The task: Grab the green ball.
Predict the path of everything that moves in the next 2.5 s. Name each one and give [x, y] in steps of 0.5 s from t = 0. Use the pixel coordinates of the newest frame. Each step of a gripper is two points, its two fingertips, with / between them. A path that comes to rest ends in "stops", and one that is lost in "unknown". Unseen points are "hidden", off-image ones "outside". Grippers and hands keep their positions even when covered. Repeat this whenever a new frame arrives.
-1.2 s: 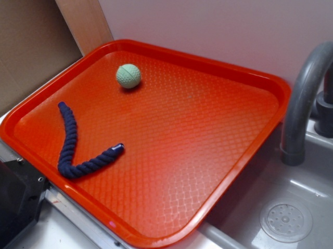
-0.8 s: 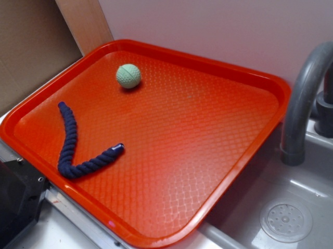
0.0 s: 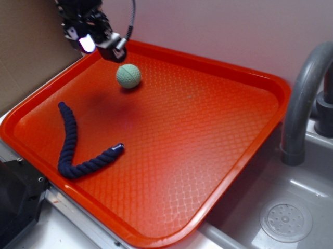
green ball: [129, 76] [129, 76] [129, 76] [122, 75] [94, 45] hidden
robot's right gripper: [107, 59]/[130, 67] [128, 73]/[150, 82] [129, 90]/[147, 99] [131, 98]/[144, 106] [105, 72]/[118, 77] [39, 4]/[54, 6]

